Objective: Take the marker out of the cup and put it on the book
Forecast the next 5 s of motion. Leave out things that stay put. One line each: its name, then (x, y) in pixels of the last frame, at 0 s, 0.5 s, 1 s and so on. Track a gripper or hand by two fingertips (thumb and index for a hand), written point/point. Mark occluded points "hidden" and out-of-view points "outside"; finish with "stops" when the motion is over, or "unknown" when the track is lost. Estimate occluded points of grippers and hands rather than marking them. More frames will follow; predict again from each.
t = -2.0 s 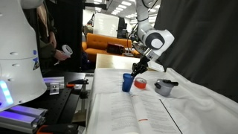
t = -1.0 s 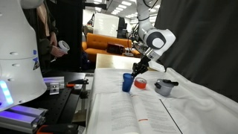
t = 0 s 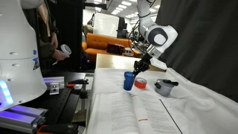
human hand, with controller on the left: (64, 52)/(69, 57) (67, 54)/(72, 58) (67, 54)/(73, 58) (67, 52)/(73, 57) (67, 49)/(73, 54) (66, 47)/(73, 52) (64, 45)/(71, 50) (59, 46)/(65, 52) (61, 48)/(67, 54) (65, 50)/(71, 56) (67, 50)/(73, 55)
gripper: (136, 75)/(134, 74) (133, 77)/(131, 77) (133, 77)/(131, 77) (133, 78)/(130, 77) (133, 78)/(130, 77) (137, 77)/(130, 75) (139, 75)/(131, 73) (139, 72)/(131, 70) (135, 70)/(128, 68) (133, 71)/(125, 68) (133, 74)/(125, 72)

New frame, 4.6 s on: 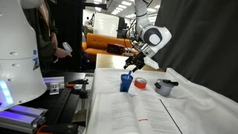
blue-capped marker: (126, 81) (126, 81) (126, 81) (126, 81) (127, 81) (127, 80) (128, 80) (131, 82) (134, 83) (136, 83) (137, 83)
blue plastic cup: (126, 83) (126, 83) (126, 83) (126, 83) (126, 83) (126, 83) (126, 83) (130, 85) (132, 86) (134, 86) (135, 86)
human hand, with controller on the left: (66, 51)/(72, 56) (67, 50)/(73, 55) (67, 48)/(73, 52) (66, 47)/(72, 51) (66, 47)/(71, 51) (65, 47)/(70, 51) (66, 44)/(71, 47) (68, 44)/(73, 47) (69, 42)/(74, 46) (69, 41)/(74, 45) (69, 40)/(74, 43)
gripper: (133, 72)/(125, 69) (133, 74)/(125, 72) (133, 74)/(125, 72) (132, 75)/(125, 73) (130, 75)/(127, 74) (129, 74)/(127, 74) (130, 74)/(129, 73) (133, 76)/(132, 75) (135, 77)/(134, 77) (138, 77)/(136, 76) (138, 76)/(137, 76)

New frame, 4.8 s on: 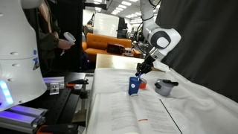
blue-capped marker: (136, 83) (139, 82) (140, 82) (141, 82) (141, 83) (143, 82) (150, 80) (154, 78) (155, 77) (156, 71) (157, 67)
blue plastic cup: (134, 86) (136, 86) (137, 86) (138, 86) (139, 86) (140, 87) (146, 89) (148, 90) (149, 90) (150, 91) (151, 92)
human hand, with controller on the left: (69, 41)/(74, 44) (69, 39)/(74, 42) (67, 38)/(73, 41) (63, 38)/(69, 42) (63, 37)/(69, 40) (63, 34)/(70, 37) (63, 29)/(70, 32) (64, 28)/(70, 31) (60, 25)/(67, 27) (56, 23)/(63, 25) (54, 22)/(60, 24)
human hand, empty on the right: (58, 42)/(55, 46) (58, 42)/(55, 46) (58, 43)/(54, 47) (57, 44)/(53, 48) (56, 44)/(52, 48) (56, 45)/(52, 48) (56, 45)/(52, 48) (56, 44)/(52, 48) (56, 44)/(52, 48) (55, 45)/(51, 48) (54, 45)/(49, 48)
gripper: (138, 76)/(136, 76) (139, 76)/(138, 76) (141, 75)/(139, 75) (142, 77)/(140, 76) (143, 76)/(141, 76) (144, 76)/(142, 75) (151, 73)/(149, 73) (154, 71)/(152, 70) (154, 70)/(152, 70) (155, 64)/(154, 64) (155, 60)/(154, 60)

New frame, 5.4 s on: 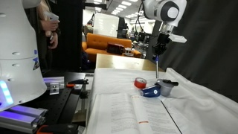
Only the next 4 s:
blue-capped marker: (157, 67) (162, 65) (153, 74) (144, 85) (135, 95) (141, 105) (143, 108) (140, 109) (136, 111)
human hand, with controller on the left: (52, 20)/(59, 22) (48, 22)/(54, 24) (53, 29)/(60, 32) (60, 37)/(66, 40) (67, 44)/(73, 47) (73, 43)/(80, 46) (72, 44)/(78, 47) (67, 43)/(74, 46) (62, 40)/(69, 44)
gripper: (156, 60)/(154, 60) (161, 57)/(159, 57) (152, 66)/(150, 65) (143, 73)/(141, 71) (137, 86)/(135, 85) (142, 95)/(140, 94) (145, 97)/(143, 96) (147, 98)/(142, 96) (147, 97)/(142, 96)

